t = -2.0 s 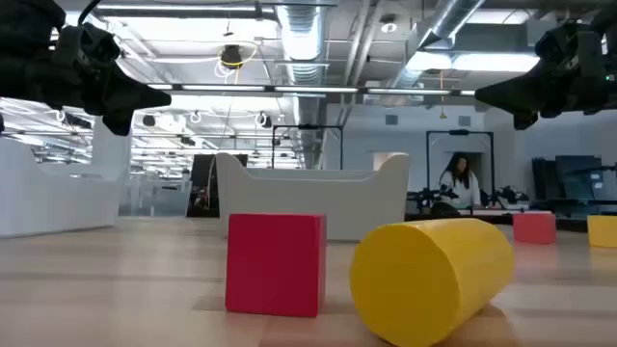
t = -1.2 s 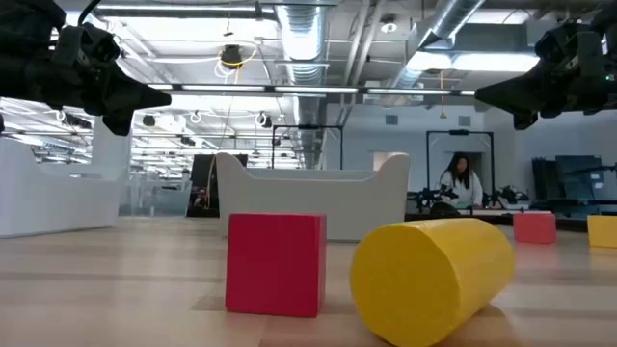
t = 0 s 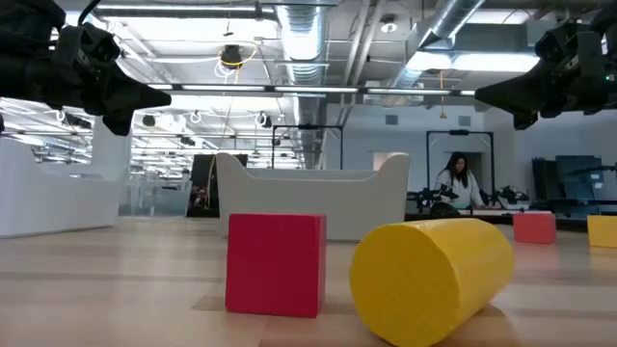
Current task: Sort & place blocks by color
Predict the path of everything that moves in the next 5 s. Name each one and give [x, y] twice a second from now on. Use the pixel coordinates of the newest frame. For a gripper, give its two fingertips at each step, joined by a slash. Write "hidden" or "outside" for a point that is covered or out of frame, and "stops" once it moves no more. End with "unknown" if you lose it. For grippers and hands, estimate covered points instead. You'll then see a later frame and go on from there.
small red block: [534, 227] [534, 227] [534, 227] [534, 227] [534, 227] [534, 227] [534, 227] [534, 227] [534, 227] [534, 227] [511, 200]
robot's right gripper: [476, 99]/[474, 101] [476, 99]/[474, 100] [476, 99]/[474, 101] [476, 99]/[474, 101] [476, 99]/[474, 101] [475, 90]/[474, 92] [478, 59]/[478, 61] [469, 54]/[468, 58] [456, 62]/[454, 74] [518, 155]/[496, 161] [559, 211]/[519, 205]

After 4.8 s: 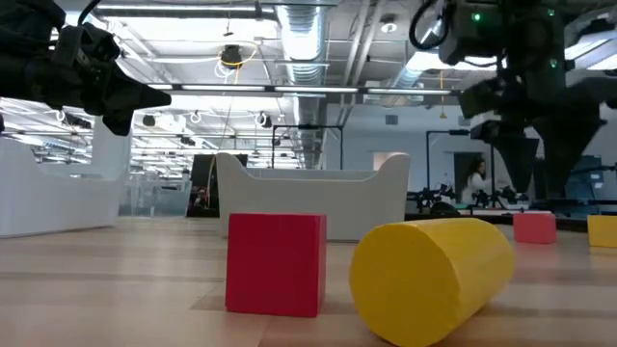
small red block: [534, 227] [477, 158] [419, 88] [362, 18] hidden hidden hidden hidden hidden hidden hidden
robot's left gripper: [169, 102]/[169, 102] [169, 102]/[169, 102] [169, 102]/[169, 102] [169, 102]/[169, 102] [169, 102]/[169, 102] [170, 104]/[170, 104] [170, 106]/[170, 106] [172, 83]/[172, 83] [197, 55]/[196, 48] [273, 92]/[280, 87] [316, 160]/[329, 159]
robot's right gripper: [558, 192]/[523, 192] [560, 240]/[519, 231] [501, 192]/[489, 190] [354, 17]/[350, 29] [335, 121]/[336, 128] [335, 181]/[336, 187] [317, 121]/[319, 136] [334, 43]/[333, 59] [389, 42]/[386, 59] [414, 8]/[408, 25] [420, 11]/[413, 28]

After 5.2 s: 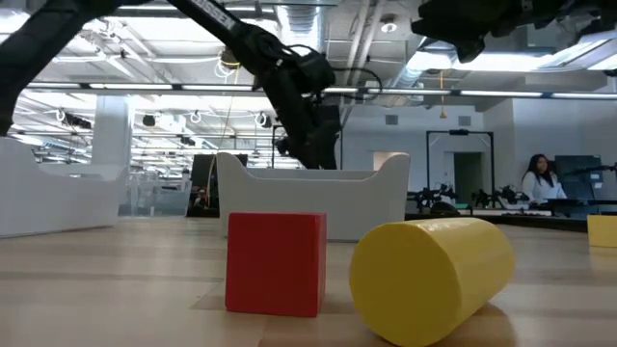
small red block: hidden hidden hidden hidden hidden hidden hidden [169, 168] [152, 202] [146, 211] [144, 212]
robot's left gripper: [319, 176]/[334, 176] [314, 205]/[328, 208] [309, 209]/[321, 211] [315, 214]/[322, 214] [311, 214]/[314, 214] [301, 165]/[304, 164] [233, 116]/[236, 115] [160, 165]/[165, 166] [150, 172]/[167, 174] [212, 90]/[223, 81] [235, 12]/outside
robot's right gripper: [421, 13]/[414, 30] [421, 15]/[414, 32] [421, 17]/[414, 33] [421, 17]/[414, 33] [421, 17]/[414, 33] [422, 17]/[415, 34] [423, 19]/[416, 35] [422, 14]/[415, 31] [422, 17]/[415, 34] [433, 29]/[427, 45] outside/[453, 16]

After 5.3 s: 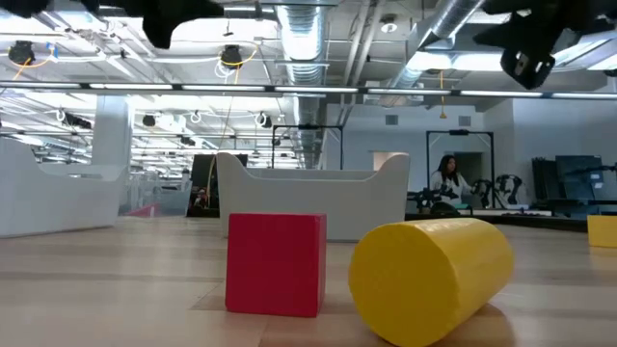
robot's left gripper: [223, 12]/outside [230, 25]/[233, 10] [240, 16]/outside [240, 25]/[243, 8] [240, 30]/[243, 14] [240, 31]/[243, 17] [240, 31]/[243, 17] [240, 33]/[243, 19] stops
robot's right gripper: [487, 14]/[477, 45] [465, 97]/[468, 115] [478, 94]/[483, 118] [576, 177]/[596, 188] [540, 135]/[555, 146] [549, 154]/[564, 165] [543, 172]/[572, 188] [558, 205]/[577, 209] [589, 211]/[604, 214] [603, 235]/[615, 231] outside

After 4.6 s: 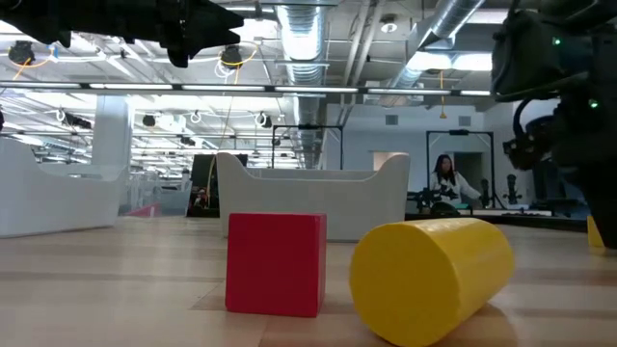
small yellow block: [605, 231] [605, 231] [594, 223] [528, 177] [475, 148] [434, 89] [423, 45] hidden hidden hidden [203, 42]
robot's left gripper: [240, 37]/[243, 23] [240, 38]/[243, 24] [240, 39]/[243, 25] [241, 36]/[243, 21] [253, 40]/[253, 26] [332, 59]/[334, 52] [403, 38]/[424, 38] [424, 17]/[442, 16] [428, 23]/[437, 24] [382, 17]/[385, 18] [256, 16]/[255, 7]
robot's right gripper: outside outside [593, 218]/[594, 219] [538, 173]/[538, 173] [485, 140]/[485, 140] [444, 81]/[444, 81] [434, 37]/[434, 37] [435, 22]/[435, 22] [436, 17]/[435, 27] outside/[441, 47] [426, 15]/[422, 57]

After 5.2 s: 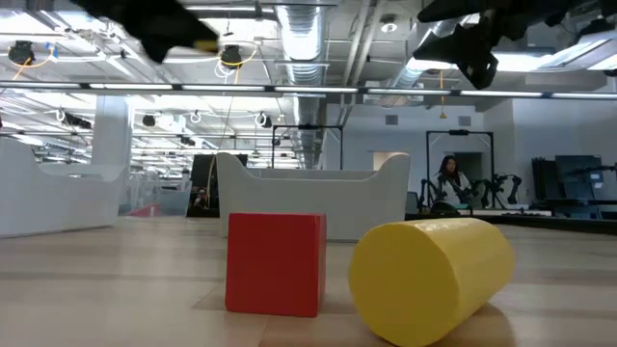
small yellow block: [203, 42] [125, 107] [67, 144] hidden hidden hidden hidden hidden hidden hidden hidden
robot's left gripper: [216, 50]/[215, 42] [127, 123]/[128, 118] [71, 155]/[74, 152] [58, 172]/[60, 172] [148, 122]/[151, 116] outside [272, 70]/[272, 63] [274, 103]/[279, 96] [266, 110]/[277, 104] [273, 103]/[281, 92] [269, 80]/[270, 62]
robot's right gripper: [420, 21]/[416, 58] [408, 41]/[407, 67] [408, 42]/[406, 67] [409, 44]/[407, 68] [409, 44]/[407, 68] [403, 48]/[404, 73] [396, 75]/[402, 93] [394, 96]/[401, 108] [401, 108]/[408, 117] [400, 107]/[408, 118] [398, 109]/[407, 124]

